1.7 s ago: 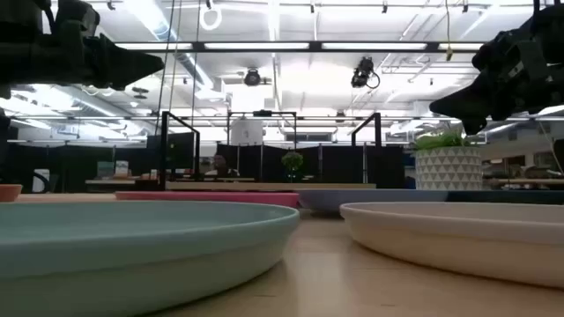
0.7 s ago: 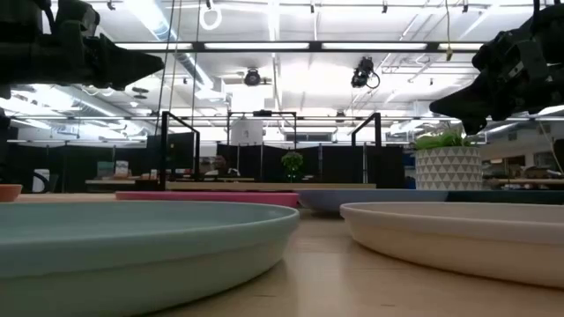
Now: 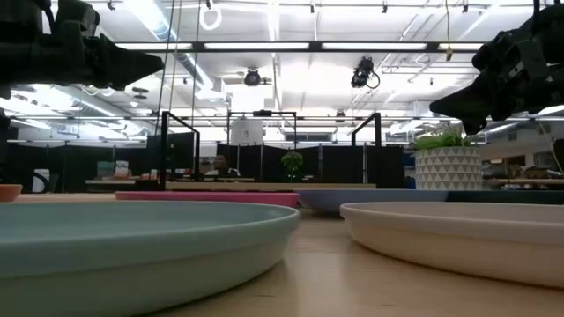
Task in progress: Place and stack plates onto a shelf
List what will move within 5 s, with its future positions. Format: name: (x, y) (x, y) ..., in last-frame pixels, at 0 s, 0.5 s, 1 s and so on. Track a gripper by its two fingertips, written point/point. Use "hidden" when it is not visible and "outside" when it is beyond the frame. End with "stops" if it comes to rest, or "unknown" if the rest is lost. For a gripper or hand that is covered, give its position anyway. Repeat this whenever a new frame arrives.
robot's left gripper: (164, 66)/(162, 63) (164, 66)/(162, 63) (164, 63)/(162, 61) (164, 64)/(162, 59) (158, 34)/(156, 27) (159, 42)/(159, 37) (161, 49)/(161, 44) (158, 35)/(157, 30) (155, 25)/(152, 19) (168, 55)/(166, 49) (171, 56)/(170, 51)
robot's right gripper: (430, 108)/(429, 109) (430, 108)/(429, 108) (430, 108)/(429, 108) (427, 87)/(427, 88) (424, 89)/(424, 89) (416, 102)/(416, 102) (403, 106)/(401, 109) (392, 133)/(386, 136) (374, 166)/(364, 163) (387, 192)/(371, 185) (411, 207)/(399, 201)

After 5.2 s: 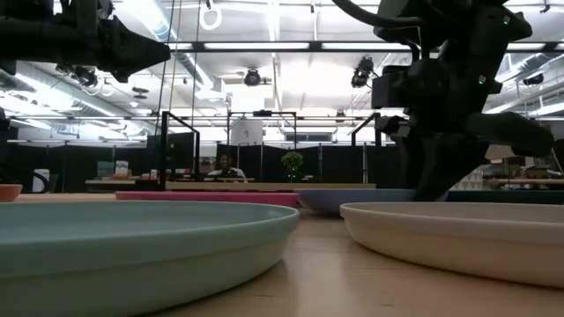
blue plate: (372, 202) (363, 187) (339, 149) (310, 140) (308, 160) (310, 171) stops
dark green plate: (504, 201) (504, 201) (504, 201) (504, 201) (504, 201) (504, 201) (504, 201) (504, 201) (491, 200) (468, 200) (443, 194)
dark pink plate: (207, 203) (200, 203) (194, 203) stops
robot's left gripper: (171, 56)/(170, 51) (169, 34)/(166, 27) (164, 51)/(158, 43) (171, 73)/(170, 66) (172, 87)/(171, 81) (172, 87)/(171, 81) (172, 87)/(171, 81) (169, 96)/(169, 90) (170, 96)/(169, 90) (174, 68)/(172, 62) (179, 64)/(177, 59)
robot's right gripper: (417, 209)/(407, 205) (418, 208)/(417, 207) (377, 120)/(377, 120) (336, 141)/(335, 141) (318, 155)/(318, 155) (323, 164)/(322, 162) (319, 147)/(317, 145) (417, 168)/(410, 168) (463, 195)/(458, 192) (484, 210)/(478, 208) (474, 204)/(473, 204)

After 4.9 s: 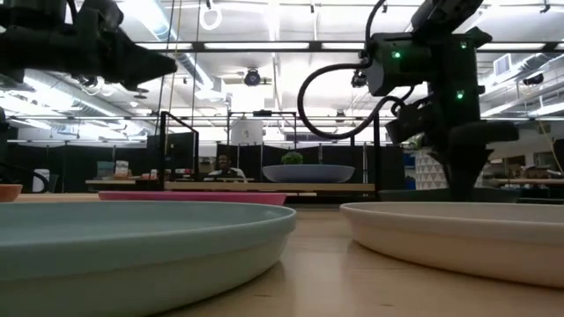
dark green plate: (450, 199) (412, 174) (361, 150) (301, 128) (302, 149) (303, 164) (305, 168) stops
dark pink plate: (192, 203) (192, 203) (192, 203) (192, 203) (192, 203) (192, 203) (192, 203) (192, 203) (195, 201) (203, 196) (223, 178)
robot's left gripper: (178, 66)/(176, 62) (180, 64)/(178, 59) (180, 69)/(178, 64) (178, 80)/(177, 74) (178, 82)/(176, 75) (178, 84)/(176, 77) (177, 87)/(175, 81) (178, 81)/(176, 76) (179, 82)/(178, 77) (179, 76)/(180, 73) (180, 74)/(180, 71)
robot's right gripper: (464, 204)/(464, 204) (479, 173)/(478, 173) (381, 120)/(380, 120) (331, 131)/(330, 130) (328, 165)/(327, 165) (330, 162)/(328, 160) (332, 148)/(330, 146) (315, 148)/(305, 145) (301, 180)/(277, 166) (279, 212)/(264, 200) (300, 205)/(300, 204)

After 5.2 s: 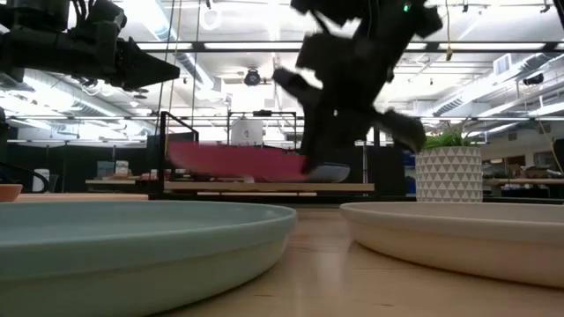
dark pink plate: (240, 162) (285, 122) (304, 151) (304, 152) (304, 157) (303, 163) stops
robot's left gripper: (180, 74)/(180, 71) (180, 75)/(180, 72) (180, 78)/(180, 75) (180, 79)/(179, 76) (180, 80)/(179, 76) (179, 84)/(178, 81) (179, 85)/(178, 81) (168, 102)/(162, 95) (174, 79)/(167, 70) (175, 76)/(167, 70) (176, 73)/(166, 66)
robot's right gripper: (303, 169)/(301, 168) (306, 129)/(306, 128) (315, 154)/(315, 153) (316, 155)/(315, 154) (316, 143)/(313, 138) (315, 146)/(314, 141) (312, 140)/(312, 134) (339, 130)/(334, 133) (396, 156)/(390, 157) (519, 166)/(514, 170) outside/(562, 168)

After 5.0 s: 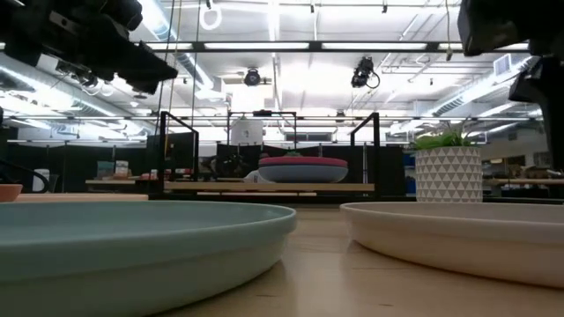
mint green plate: (125, 254) (125, 254) (125, 254) (125, 254) (138, 237) (172, 194) (205, 151) (225, 128) (226, 134) (226, 141) (222, 153)
robot's left gripper: (176, 73)/(166, 66) (215, 95)/(207, 89) (192, 142)/(179, 134) (164, 182)/(152, 173) (156, 211)/(145, 210) (158, 223)/(154, 223) (199, 160)/(199, 160) (232, 113)/(232, 113) (234, 117)/(234, 117) (226, 130)/(226, 130) (221, 146)/(221, 146)
robot's right gripper: outside/(562, 168) (558, 168)/(536, 168) (483, 165)/(472, 161) (439, 172)/(430, 167) (415, 175)/(407, 169) (415, 175)/(407, 169) (419, 195)/(411, 189) (413, 181)/(407, 176) (409, 179)/(402, 173) (412, 180)/(405, 175) (407, 181)/(401, 176)

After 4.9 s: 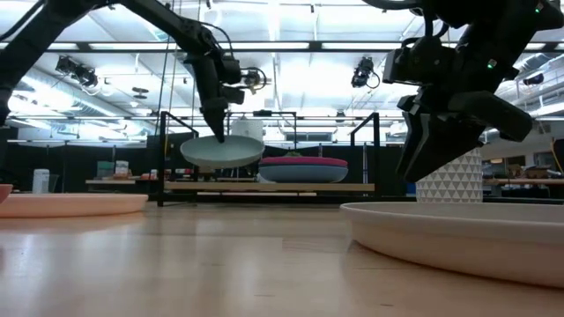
mint green plate: (222, 151) (220, 159) (218, 167) (216, 173) stops
robot's left gripper: (221, 142)/(221, 142) (222, 149)/(222, 149) (226, 157)/(225, 157) (229, 157)/(228, 157) (223, 154)/(222, 152) (238, 170)/(238, 171) (251, 174)/(251, 175) (235, 165)/(234, 164) (213, 148)/(209, 143) (152, 156)/(145, 156) (114, 187)/(114, 192)
robot's right gripper: (407, 181)/(401, 176) (407, 181)/(400, 176) (404, 180)/(398, 174) (404, 179)/(397, 174) (401, 177)/(394, 171) (410, 173)/(401, 166) (411, 174)/(402, 167) (410, 174)/(402, 166) (409, 178)/(401, 170) (396, 183)/(390, 175) (389, 168)/(384, 162)

